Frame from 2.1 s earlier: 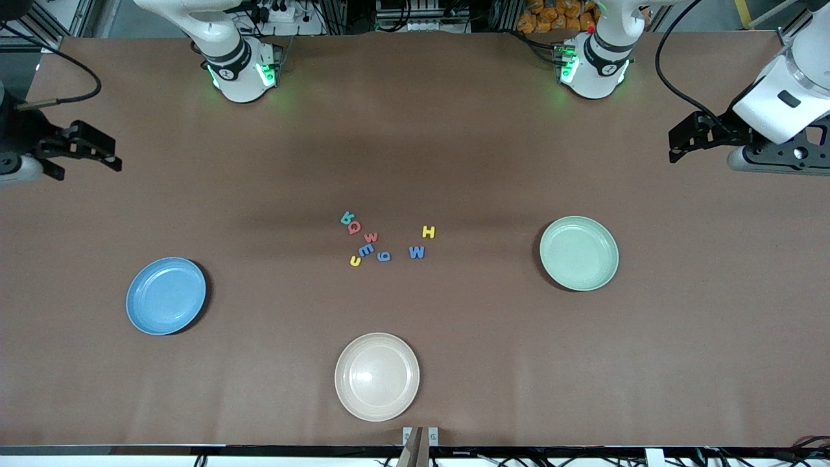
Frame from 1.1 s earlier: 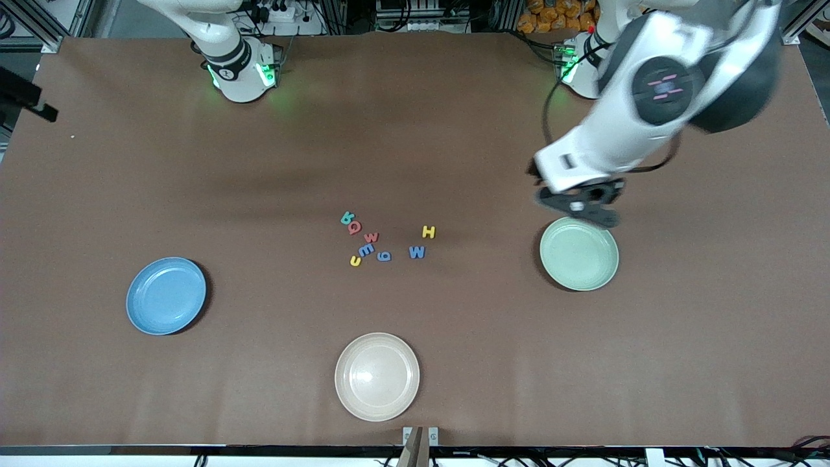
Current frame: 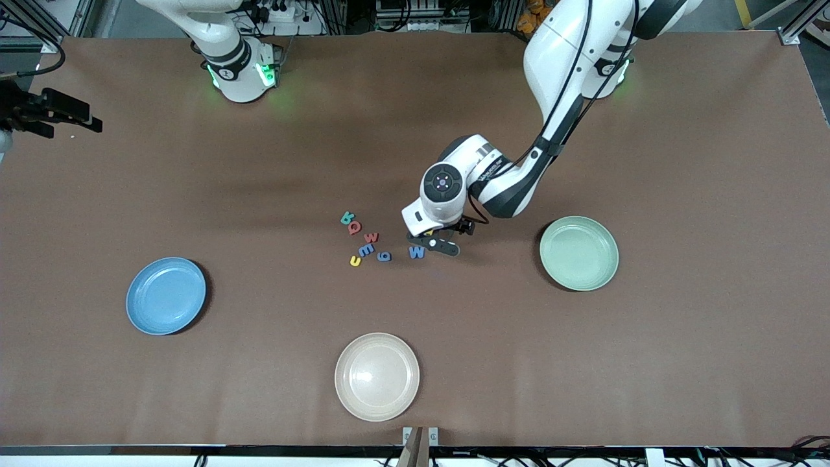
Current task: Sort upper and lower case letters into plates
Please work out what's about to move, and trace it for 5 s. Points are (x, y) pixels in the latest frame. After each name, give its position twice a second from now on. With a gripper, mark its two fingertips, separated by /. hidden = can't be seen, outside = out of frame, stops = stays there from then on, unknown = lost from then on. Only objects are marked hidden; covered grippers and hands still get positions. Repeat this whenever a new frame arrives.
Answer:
yellow letter H: (428, 232) (428, 232) (428, 232) (428, 232) (428, 232) (428, 232) hidden hidden hidden hidden (559, 249)
robot's left gripper: (427, 221)/(459, 231) (420, 226)/(453, 229) (414, 224)/(442, 226) (418, 227)/(436, 228) (420, 228)/(434, 229) (422, 229)/(433, 231) (467, 235)/(479, 238) (530, 240)/(542, 245) (546, 241)/(561, 248) (503, 228)/(536, 242) (435, 220)/(469, 227)
robot's right gripper: (57, 134)/(101, 128) (69, 151)/(112, 146) (63, 159)/(104, 156) (94, 166)/(135, 159) (114, 193)/(155, 186) (161, 229)/(199, 221) (234, 242)/(272, 241) (316, 249)/(351, 253) (324, 264)/(354, 277) (334, 259)/(365, 270) (349, 246)/(381, 254)

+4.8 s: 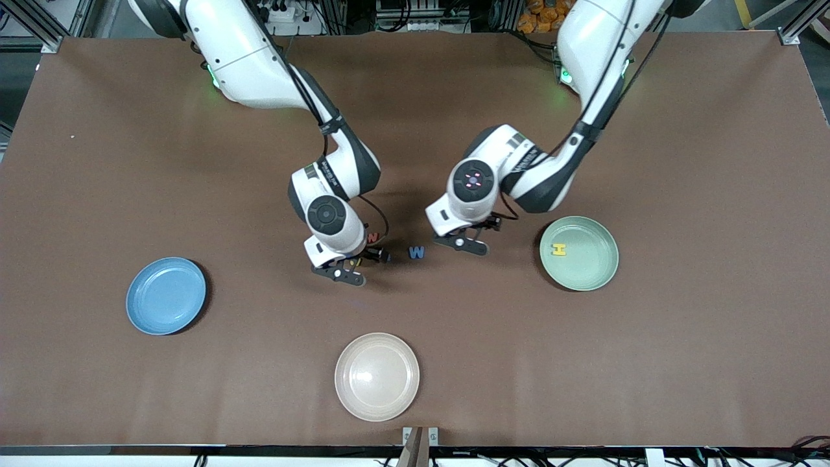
robot's left gripper: (451, 217)/(485, 226) (431, 226)/(465, 231) (429, 226)/(464, 230) (429, 226)/(464, 230) (429, 226)/(464, 230) (429, 226)/(464, 230) (429, 226)/(464, 230) (429, 226)/(463, 230) (404, 232)/(437, 236) (396, 238)/(429, 243) (404, 246)/(428, 249)
robot's right gripper: (346, 250)/(378, 259) (349, 245)/(381, 253) (359, 238)/(391, 244) (363, 234)/(395, 239) (362, 237)/(394, 242) (359, 236)/(391, 241) (369, 240)/(382, 242) (365, 242)/(378, 244) (276, 254)/(290, 257) (150, 271)/(165, 271) (139, 283)/(154, 282)

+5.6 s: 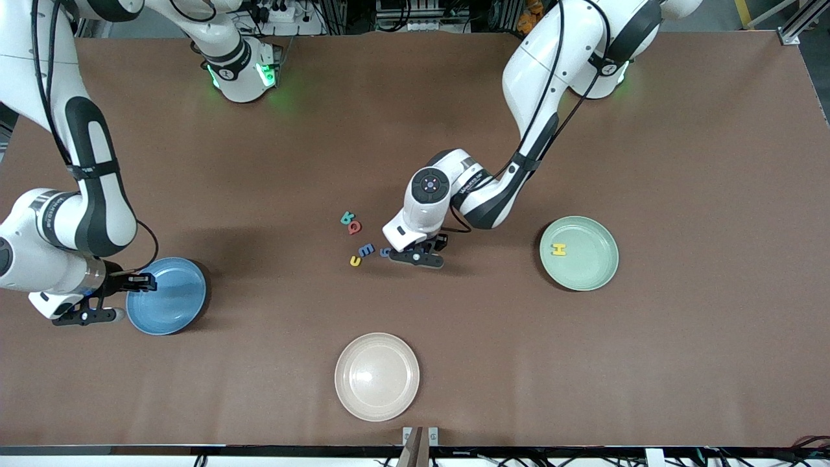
robot's left gripper: (404, 247)/(425, 250) (406, 248)/(420, 250) (413, 248)/(427, 250) (452, 248)/(467, 252) (548, 249)/(562, 257) (569, 245)/(591, 258) (492, 227)/(526, 237) (452, 220)/(487, 226) (434, 221)/(468, 223) (425, 224)/(459, 226) (414, 224)/(449, 226)
robot's right gripper: (140, 288)/(154, 287) (143, 288)/(157, 287) (139, 284)/(174, 283) (188, 287)/(223, 288) (258, 276)/(291, 287) (322, 267)/(352, 278) (330, 262)/(359, 275) (338, 254)/(366, 268) (340, 252)/(368, 265) (352, 255)/(366, 262) (350, 259)/(359, 264)

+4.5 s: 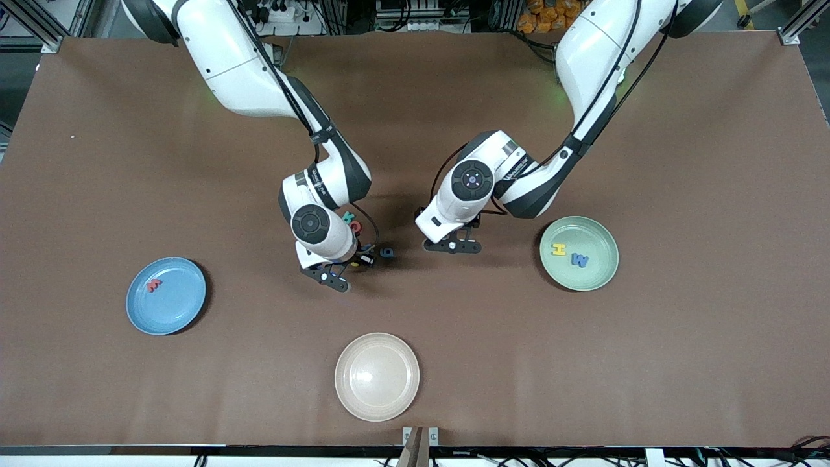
yellow letter u: (355, 263) hidden hidden hidden hidden hidden hidden hidden hidden (178, 274) (178, 274)
robot's left gripper: (425, 224)/(459, 226) (413, 224)/(448, 226) (387, 230)/(421, 238) (368, 233)/(398, 250) (353, 229)/(383, 246) (351, 215)/(383, 225) (366, 217)/(399, 217) (352, 207)/(384, 213) (340, 198)/(362, 220) (344, 206)/(353, 232) (330, 187)/(336, 215)
robot's right gripper: (352, 256)/(366, 262) (349, 260)/(359, 265) (271, 271)/(282, 274) (192, 274)/(204, 275) (169, 271)/(181, 271) (166, 269)/(178, 269) (166, 268)/(177, 269) (165, 268)/(177, 269) (161, 268)/(177, 268) (131, 266)/(165, 268) (133, 269)/(167, 271)

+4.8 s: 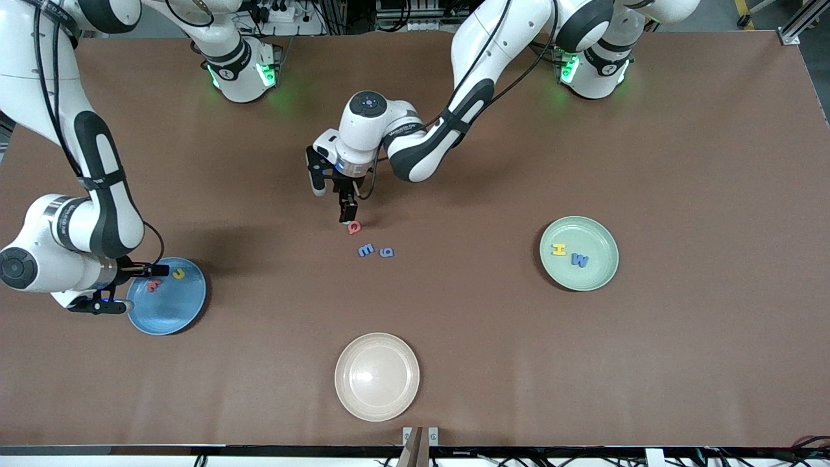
robot's left gripper: (335, 194)/(342, 221) (334, 192)/(337, 221) (337, 197)/(340, 227) (337, 200)/(340, 229) (337, 203)/(341, 230) (337, 208)/(341, 230) stops

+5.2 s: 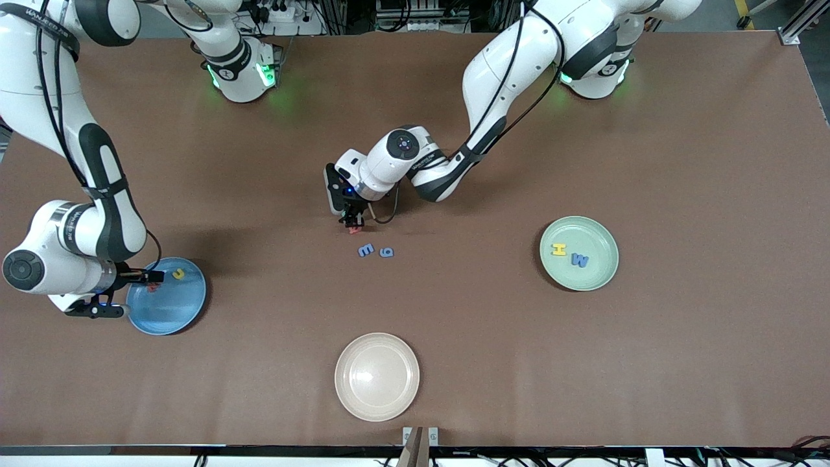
robot's left gripper: (338, 212)/(341, 222) (339, 210)/(341, 223) (342, 210)/(345, 222) (344, 211)/(346, 221) (345, 211)/(347, 220) (345, 210)/(348, 219) (353, 197)/(357, 206) (413, 212)/(418, 222) (529, 254)/(533, 266) (567, 236)/(571, 246) (577, 223)/(588, 243)
robot's right gripper: (127, 275)/(161, 277) (127, 275)/(161, 277) (127, 275)/(161, 277) (127, 275)/(161, 277) (127, 275)/(160, 277) (127, 277)/(161, 278) (134, 276)/(168, 277) (176, 285)/(209, 286) (284, 275)/(317, 266) (337, 250)/(369, 239) (341, 246)/(372, 235)

